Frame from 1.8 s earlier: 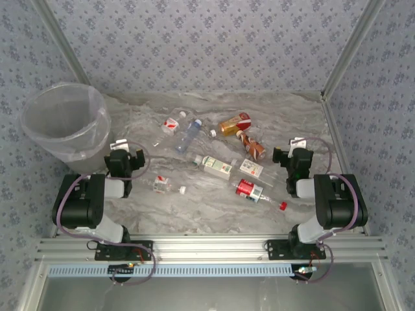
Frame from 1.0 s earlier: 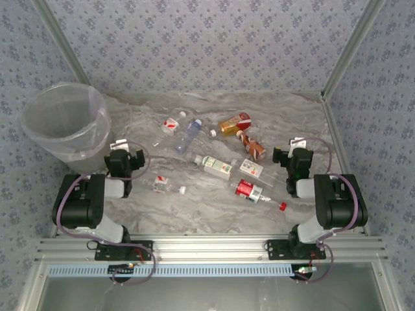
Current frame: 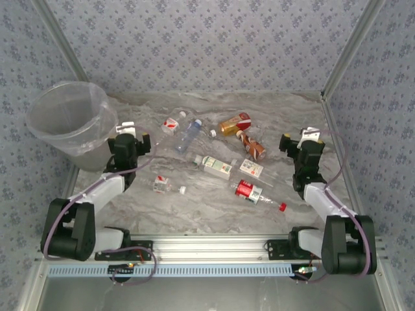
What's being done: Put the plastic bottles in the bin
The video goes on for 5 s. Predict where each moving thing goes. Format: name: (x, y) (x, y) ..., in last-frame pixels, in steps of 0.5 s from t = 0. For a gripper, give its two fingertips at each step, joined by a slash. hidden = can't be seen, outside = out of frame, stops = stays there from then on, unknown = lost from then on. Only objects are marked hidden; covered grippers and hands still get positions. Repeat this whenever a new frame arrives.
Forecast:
small clear bottle with red-white label: (162, 185) (162, 185) (162, 185) (163, 185) (163, 183) (160, 192) (161, 186) (162, 176) (153, 133) (113, 105) (85, 108)
robot's left gripper: (118, 137)/(142, 135) (131, 151)/(153, 141) (134, 180)/(151, 163) (132, 194)/(143, 174) (138, 192)/(147, 173) (139, 193)/(149, 179) (147, 182)/(156, 173) (151, 162)/(161, 155) (144, 108)/(155, 103) (88, 76)/(103, 70) (36, 78)/(51, 68)
robot's right gripper: (288, 135)/(312, 140) (295, 138)/(316, 150) (286, 142)/(306, 153) (272, 144)/(295, 150) (254, 150)/(279, 149) (249, 150)/(274, 146) (246, 150)/(271, 147) (246, 136)/(272, 136) (250, 125)/(275, 128) (243, 124)/(268, 124) (242, 124)/(267, 124)

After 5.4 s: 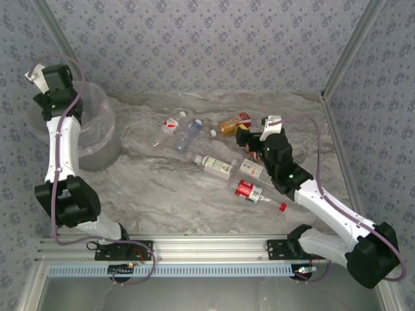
small clear bottle with red-white label: (67, 115) (85, 123) hidden hidden hidden hidden hidden hidden hidden hidden hidden
red-capped bottle with red label: (254, 194) (254, 194) (254, 194) (254, 194) (254, 194) (252, 195) (250, 198) (248, 200) (251, 191) (250, 179) (231, 162)
robot's left gripper: (42, 98)/(55, 88) (67, 120)/(78, 111) (72, 127)/(88, 112) (75, 109)/(94, 91) (101, 118)/(118, 102) (110, 119)/(126, 105) (116, 113)/(132, 102) (118, 114)/(134, 103) (121, 114)/(137, 105) (135, 115)/(152, 109) (160, 119)/(175, 115)
robot's right gripper: (243, 126)/(268, 126) (241, 126)/(266, 126) (238, 128)/(263, 128) (236, 151)/(259, 144) (251, 180)/(275, 174) (251, 195)/(275, 194) (242, 207)/(264, 203) (245, 214)/(263, 211) (251, 206)/(265, 203) (247, 192)/(260, 190) (224, 167)/(235, 163)

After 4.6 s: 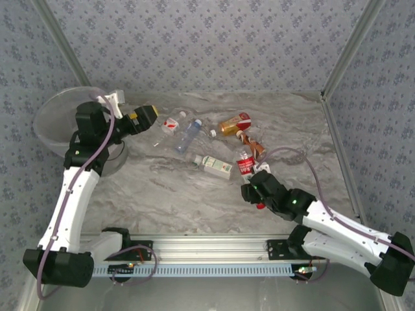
red-capped bottle with red label: (250, 176) (226, 159) (202, 142) (186, 132) (181, 134) (172, 132) (141, 116) (111, 99) hidden hidden hidden
robot's left gripper: (138, 116)/(155, 110) (169, 121)/(184, 118) (172, 112)/(188, 112) (173, 115)/(188, 115) (173, 112)/(184, 111) (168, 114)/(178, 110) (146, 92)/(157, 87) (107, 71)/(122, 66) (54, 76)/(71, 69) (30, 94)/(47, 85) (45, 120)/(61, 109)
robot's right gripper: (245, 187)/(257, 185) (213, 161)/(225, 157) (189, 147)/(200, 142) (178, 147)/(187, 140) (174, 150)/(185, 141) (174, 148)/(190, 133) (210, 133)/(232, 122) (235, 129)/(259, 129) (239, 128)/(263, 130) stops

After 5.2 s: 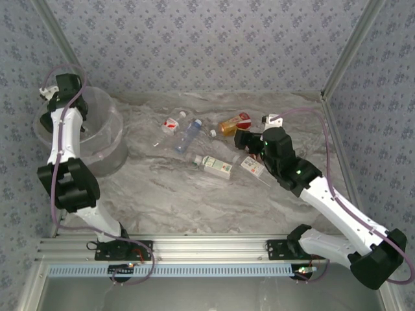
red-capped bottle with red label: (73, 128) (77, 141) stops
square clear bottle with white label: (256, 170) (256, 170) (256, 170) (256, 170) (255, 170) (252, 172) (251, 171) (251, 170) (250, 170) (248, 159) (245, 148)
robot's left gripper: (49, 125)/(68, 113) (59, 111)/(82, 97) (85, 101)/(106, 85) (125, 105)/(140, 93) (141, 117)/(157, 110) (138, 116)/(155, 110) (137, 117)/(154, 110) (137, 118)/(155, 112) (137, 118)/(154, 112) (137, 119)/(155, 112) (140, 120)/(156, 111)
robot's right gripper: (241, 130)/(265, 133) (241, 135)/(266, 137) (249, 154)/(272, 155) (255, 163)/(277, 165) (252, 170)/(273, 172) (243, 182)/(265, 180) (246, 190)/(266, 188) (246, 191)/(266, 188) (246, 191)/(264, 188) (248, 188)/(263, 185) (241, 174)/(256, 171)

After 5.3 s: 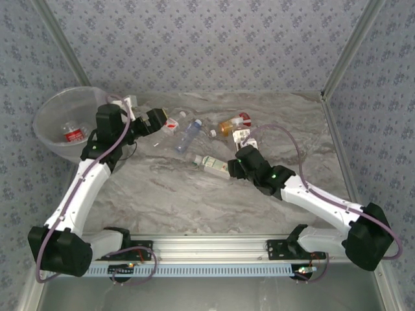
square clear bottle with white label: (243, 142) (228, 133) (211, 129) (202, 128) (201, 128) (196, 126) (171, 117) (138, 108) hidden (82, 120) (87, 126)
robot's left gripper: (148, 121)/(164, 114) (170, 120)/(185, 116) (189, 122)/(203, 121) (196, 120)/(207, 120) (198, 121)/(207, 121) (192, 119)/(200, 118) (165, 107)/(176, 106) (122, 91)/(137, 90) (86, 85)/(101, 82) (64, 104)/(75, 96) (77, 120)/(87, 109)
robot's right gripper: (233, 163)/(249, 160) (217, 150)/(232, 146) (203, 150)/(217, 143) (194, 149)/(208, 141) (193, 150)/(208, 141) (192, 149)/(213, 134) (217, 130)/(241, 128) (223, 130)/(246, 131) stops

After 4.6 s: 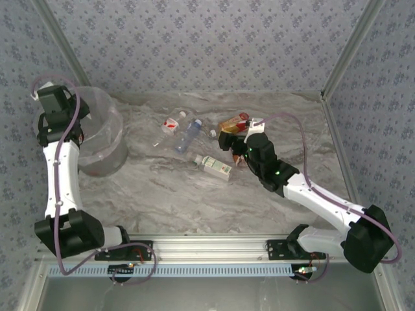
square clear bottle with white label: (82, 120) (88, 127) (96, 131) (99, 132) hidden (100, 132) stops
clear bottle with red-white label: (168, 128) (168, 128) (168, 128) (168, 128) (168, 128) (168, 128) (168, 128) (168, 128) (168, 129) (168, 128) (166, 119)
robot's left gripper: (66, 110)/(76, 102) (78, 122)/(89, 110) (82, 128)/(96, 110) (94, 115)/(113, 98) (135, 101)/(160, 97) (156, 112)/(179, 113) (160, 115)/(182, 118) (157, 124)/(175, 128) (162, 134)/(175, 138) (164, 132)/(174, 135) (163, 125)/(173, 127)
robot's right gripper: (224, 131)/(247, 133) (225, 131)/(248, 133) (225, 132)/(248, 133) (225, 134)/(248, 135) (240, 135)/(263, 139) (250, 139)/(273, 143) (248, 143)/(271, 146) (250, 144)/(273, 146) stops

